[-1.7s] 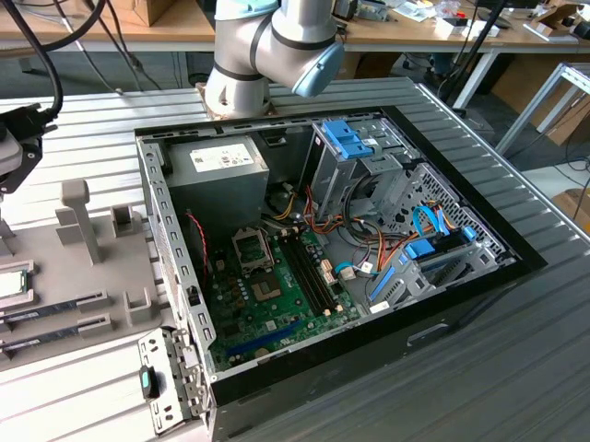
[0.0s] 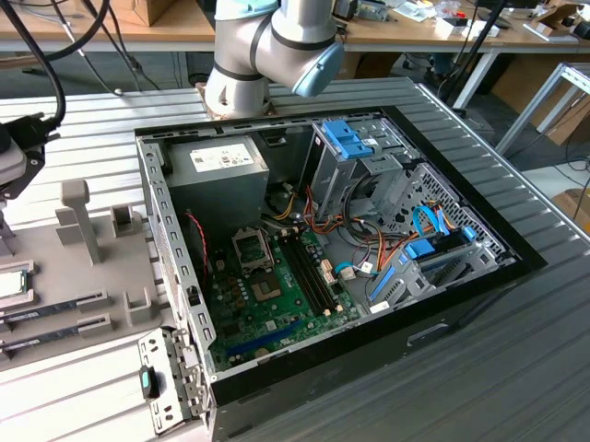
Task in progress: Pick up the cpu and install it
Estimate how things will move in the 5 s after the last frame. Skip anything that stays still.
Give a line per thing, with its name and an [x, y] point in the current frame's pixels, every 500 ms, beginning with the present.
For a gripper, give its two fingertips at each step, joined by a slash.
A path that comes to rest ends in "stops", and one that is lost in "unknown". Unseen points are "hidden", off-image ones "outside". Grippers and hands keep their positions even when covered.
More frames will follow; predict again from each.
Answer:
gripper: outside outside outside outside outside [1, 233]/[0, 233] [2, 235]/[1, 235] [2, 236]/[2, 236] [3, 237]/[3, 237] stops

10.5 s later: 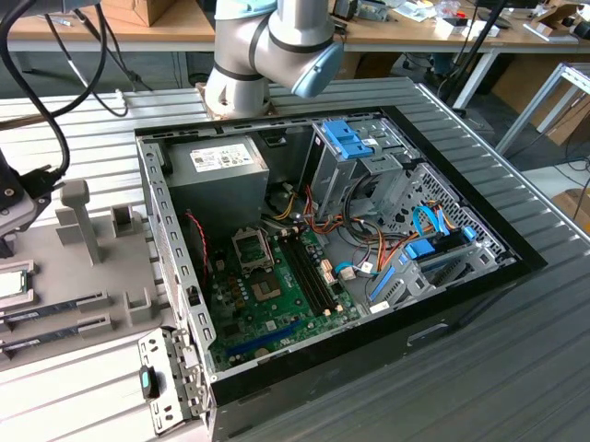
gripper: [6, 253]/[6, 254] [5, 251]/[5, 251] [2, 250]/[2, 251] [1, 251]/[1, 251] outside outside outside outside stops

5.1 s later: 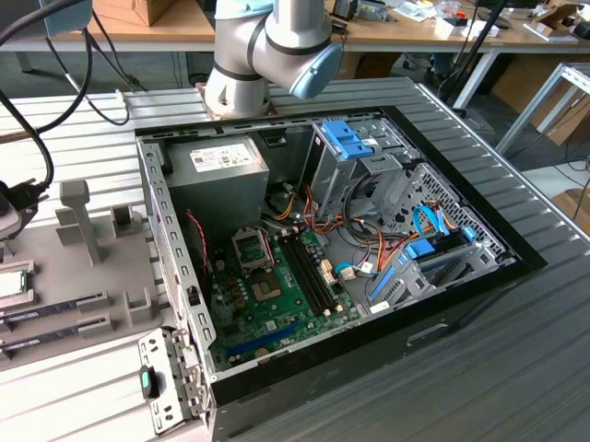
gripper: outside outside outside outside [6, 259]/outside [16, 257]/outside [18, 260]/outside [19, 263]/outside [19, 263]/outside [25, 261]/outside [25, 261]/outside

